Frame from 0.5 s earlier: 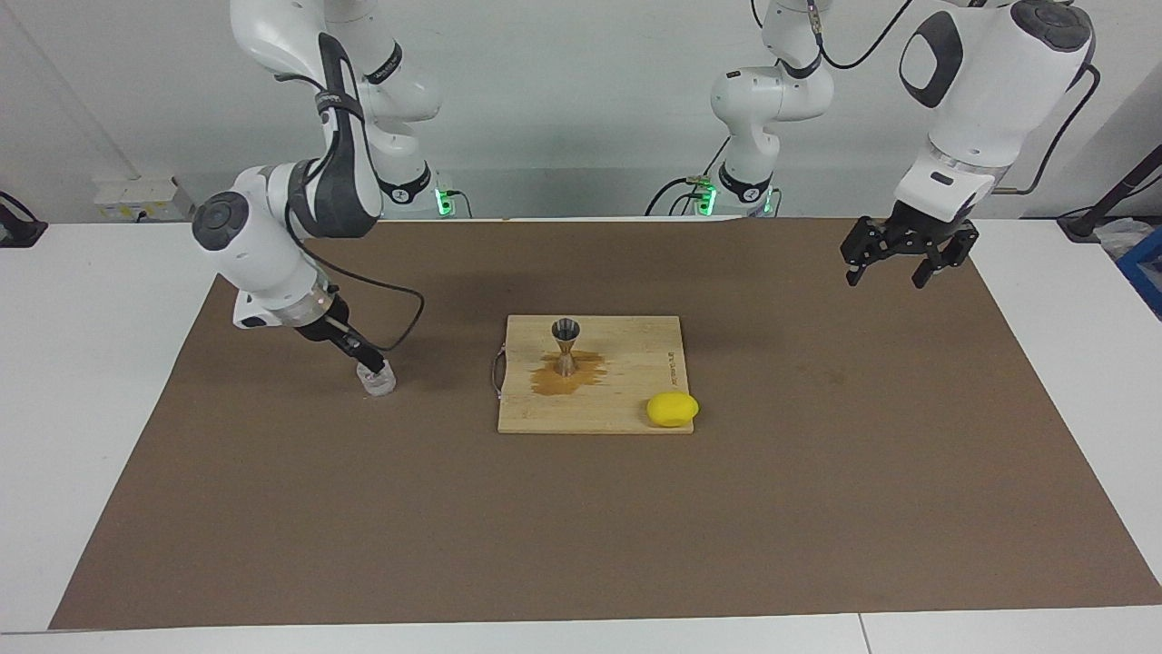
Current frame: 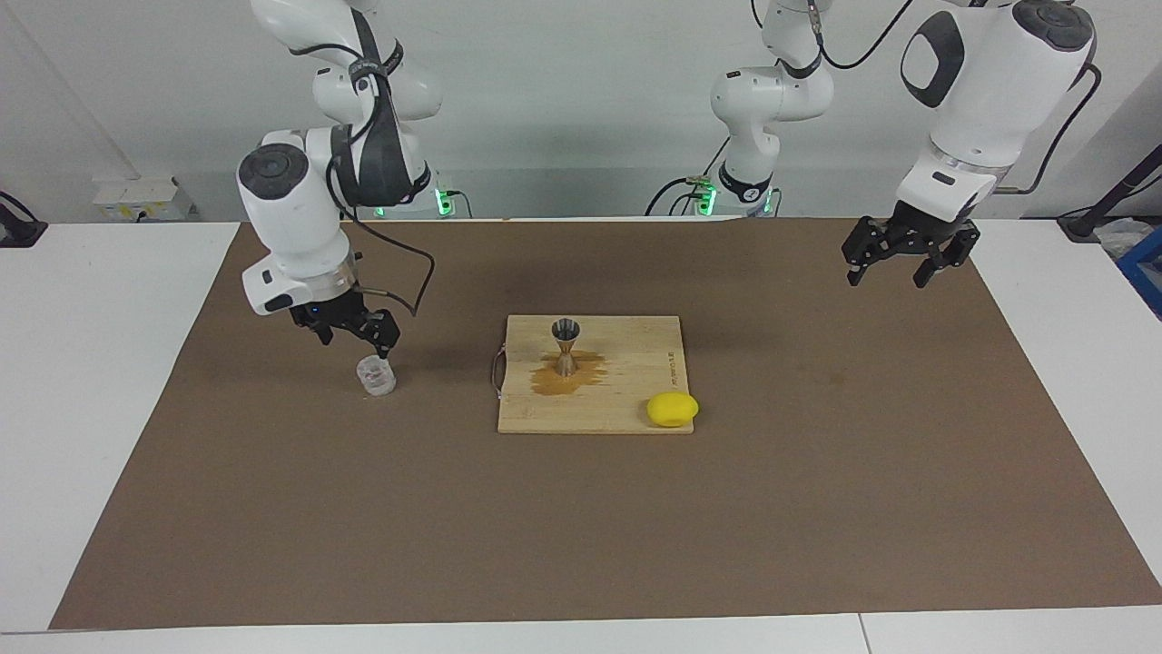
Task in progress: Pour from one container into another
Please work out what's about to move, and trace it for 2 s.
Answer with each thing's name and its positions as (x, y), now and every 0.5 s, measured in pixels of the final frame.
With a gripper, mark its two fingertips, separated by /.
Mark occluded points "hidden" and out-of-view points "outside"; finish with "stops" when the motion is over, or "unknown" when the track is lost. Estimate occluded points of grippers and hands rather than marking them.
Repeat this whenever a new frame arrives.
robot's right gripper: (331, 341)/(383, 354) (281, 277)/(343, 292) (281, 251)/(344, 262) (291, 251)/(354, 260) (293, 252)/(356, 259)

